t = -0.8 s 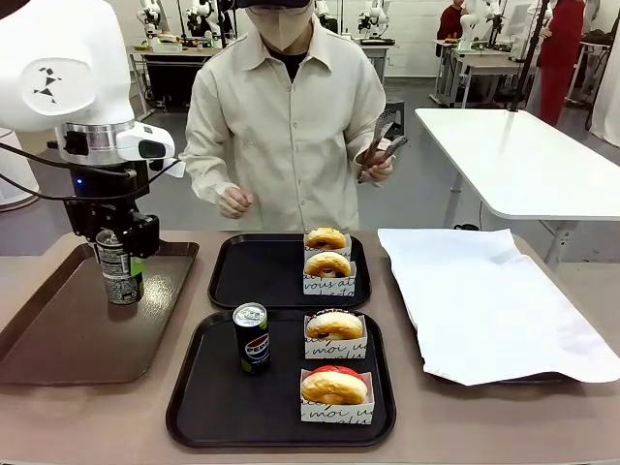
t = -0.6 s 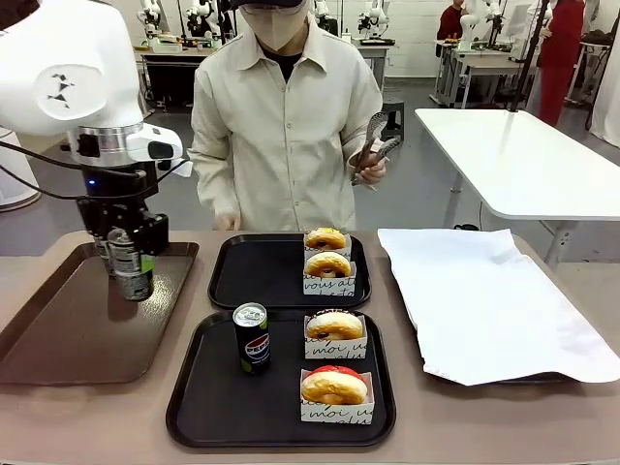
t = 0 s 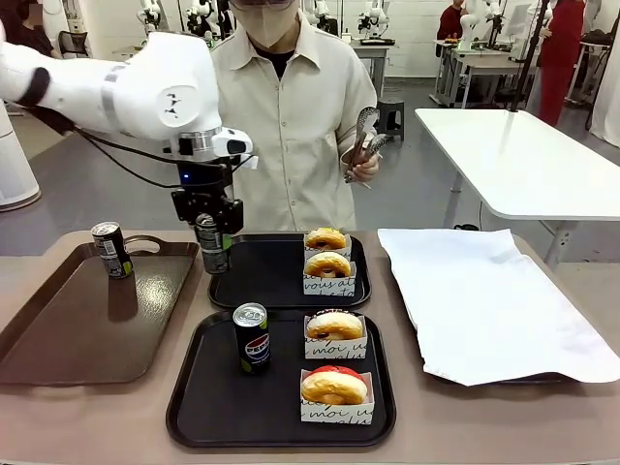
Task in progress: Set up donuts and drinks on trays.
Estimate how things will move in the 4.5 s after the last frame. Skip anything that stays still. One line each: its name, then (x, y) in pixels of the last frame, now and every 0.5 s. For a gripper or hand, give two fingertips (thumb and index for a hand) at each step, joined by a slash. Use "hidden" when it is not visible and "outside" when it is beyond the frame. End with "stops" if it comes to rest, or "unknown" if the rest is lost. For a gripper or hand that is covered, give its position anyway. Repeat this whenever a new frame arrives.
black soda can: (213, 244) (228, 250) (239, 254) stops
hand on the right: (361, 155)/(356, 167) (363, 160)/(358, 172) (366, 166)/(362, 178) (370, 172)/(367, 184) (372, 176)/(368, 187) (373, 178)/(368, 189) (372, 180)/(368, 191) stops
robot's left gripper: (228, 249)/(205, 242) (249, 256)/(228, 250) (253, 259)/(231, 252) (253, 249)/(220, 236) (248, 252)/(209, 240) (249, 253)/(210, 242) (234, 237)/(194, 230) (124, 216)/(75, 216) (116, 219)/(67, 218) (100, 178)/(68, 205)

